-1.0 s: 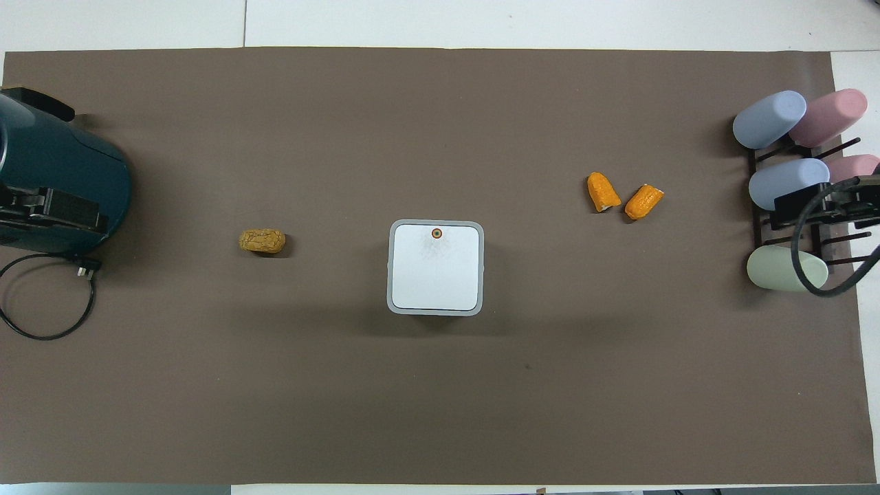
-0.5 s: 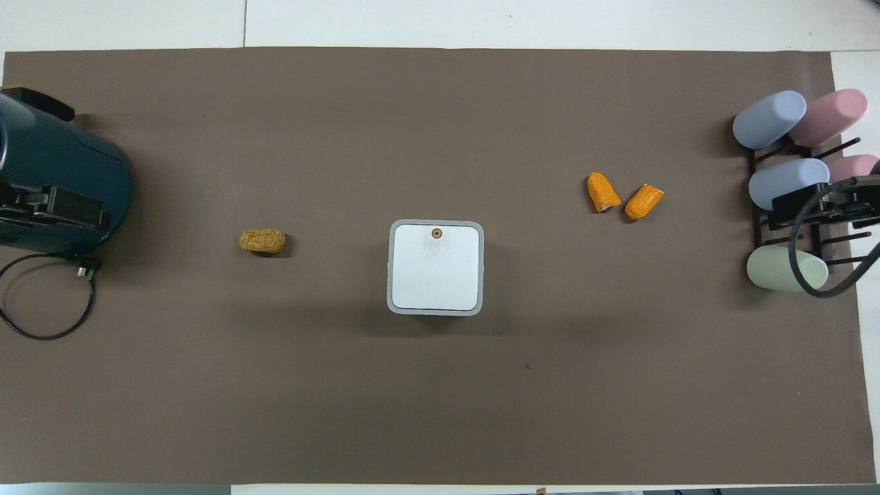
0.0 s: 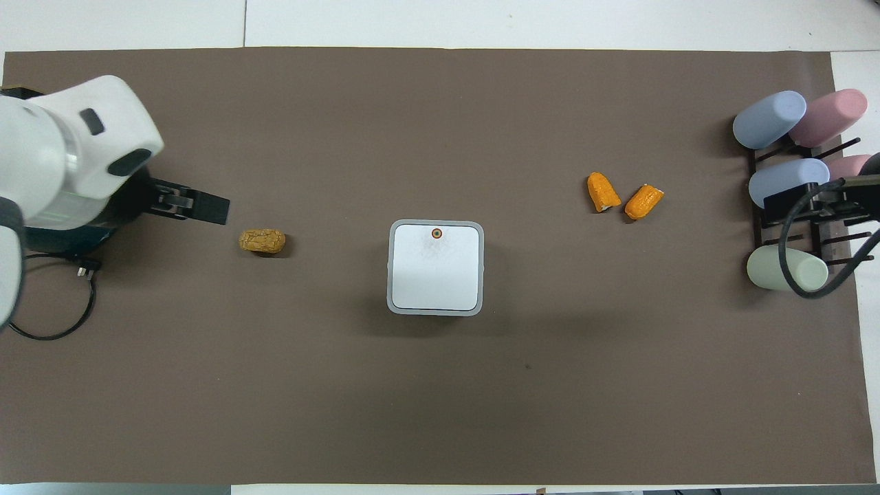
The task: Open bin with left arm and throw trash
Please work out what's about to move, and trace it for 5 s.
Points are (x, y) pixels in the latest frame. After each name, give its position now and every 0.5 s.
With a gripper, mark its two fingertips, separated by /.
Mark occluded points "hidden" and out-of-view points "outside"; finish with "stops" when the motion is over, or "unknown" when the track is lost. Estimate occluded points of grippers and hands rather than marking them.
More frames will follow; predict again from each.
orange trash piece: (643, 202) (643, 202) (643, 202) (643, 202) (646, 209) (611, 198) (458, 247) (436, 270) (423, 260) stops
robot's left gripper: (224, 210)/(159, 197) (336, 218)/(328, 215) (420, 225)/(419, 225) (434, 229)/(434, 229) (417, 251)/(416, 251) (312, 270)/(294, 264) (210, 258)/(147, 246) (125, 219)/(54, 214) (127, 188)/(57, 185) (198, 198)/(138, 196) (271, 218)/(220, 221)
robot's right gripper: (845, 214)/(767, 217) (748, 182)/(689, 175) (681, 191)/(633, 178) (670, 202)/(626, 187) (653, 205)/(635, 200) (627, 191)/(605, 187) (462, 240)/(440, 231) (454, 261)/(432, 250) (471, 263)/(420, 237) (576, 191)/(522, 186) (601, 200)/(551, 207)

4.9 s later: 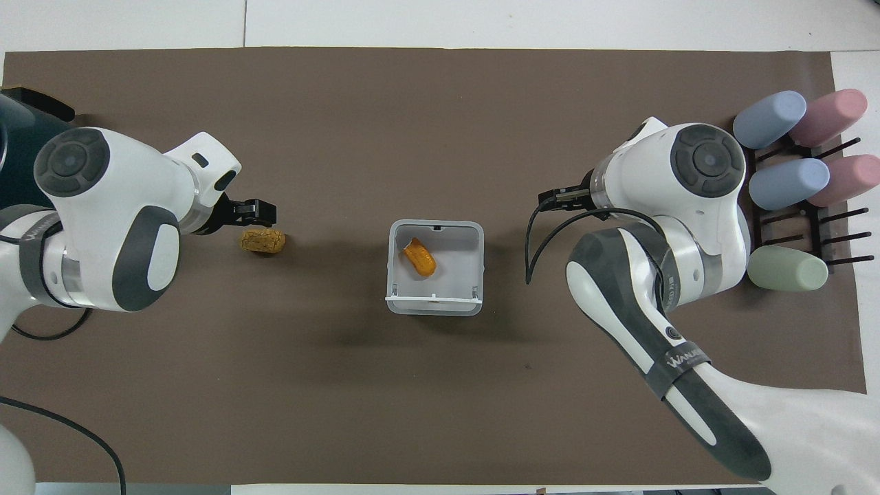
orange trash piece: hidden (602, 191) (606, 188) (610, 183) (610, 178) (615, 172) (578, 183) hidden hidden (437, 257) (440, 254)
brown trash piece: (263, 241) (263, 241) (263, 241) (283, 230) hidden (455, 276) (442, 285) (436, 290) stops
robot's left gripper: (267, 217)/(215, 220) (282, 225)/(235, 229) (288, 236)/(250, 239) (309, 221)/(268, 226) (415, 229)/(373, 239) (463, 250)/(409, 262) (408, 236)/(354, 249) (269, 216)/(211, 221) (158, 221)/(94, 221) (83, 222)/(12, 221) (83, 222)/(11, 220)
robot's right gripper: (602, 198)/(551, 203) (611, 206)/(564, 216) (622, 201)/(578, 217) (628, 191)/(588, 212) (623, 187)/(606, 197) (625, 182)/(611, 190) (604, 198)/(586, 200) (495, 238)/(477, 231) (443, 267)/(426, 255) (451, 275)/(410, 243) (582, 205)/(520, 181)

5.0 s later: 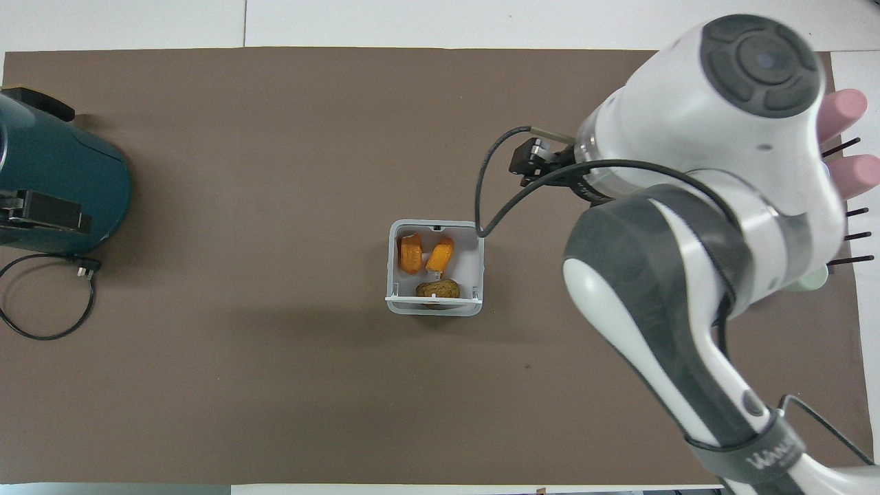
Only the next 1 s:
robot's right gripper: (588, 203)/(526, 180) (764, 228)/(683, 216) (822, 232)/(744, 223)

